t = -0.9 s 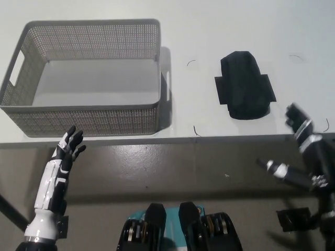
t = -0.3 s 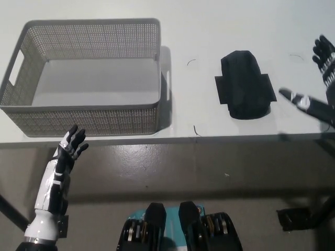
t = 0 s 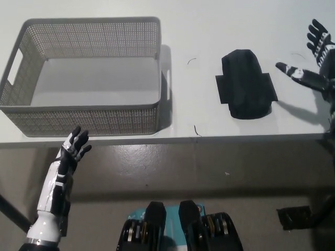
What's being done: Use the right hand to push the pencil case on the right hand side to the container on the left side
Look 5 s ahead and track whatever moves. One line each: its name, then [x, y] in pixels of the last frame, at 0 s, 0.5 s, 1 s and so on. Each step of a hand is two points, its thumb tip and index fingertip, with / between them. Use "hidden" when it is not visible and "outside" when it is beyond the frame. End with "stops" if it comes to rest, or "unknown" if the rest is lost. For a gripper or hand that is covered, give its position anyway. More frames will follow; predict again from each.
black pencil case: [245, 85] [245, 85] [244, 85] [218, 89] [181, 94] [177, 92] [183, 92] stops
left hand: [65, 158]/[79, 127] [70, 162]/[85, 131] [71, 164]/[85, 133] [71, 164]/[85, 134] [71, 164]/[85, 133] [70, 164]/[84, 133] [70, 163]/[85, 132] [71, 162]/[86, 131] [70, 160]/[85, 128] [66, 149]/[81, 117] [64, 150]/[79, 116]
right hand: [276, 65]/[314, 20] [264, 53]/[295, 25] [236, 77]/[264, 52] [211, 82]/[237, 58] [170, 84]/[195, 61] [162, 81]/[186, 57] [170, 81]/[193, 44] [189, 73]/[214, 24] [213, 115]/[247, 59] [265, 174]/[304, 113] [261, 177]/[298, 116]

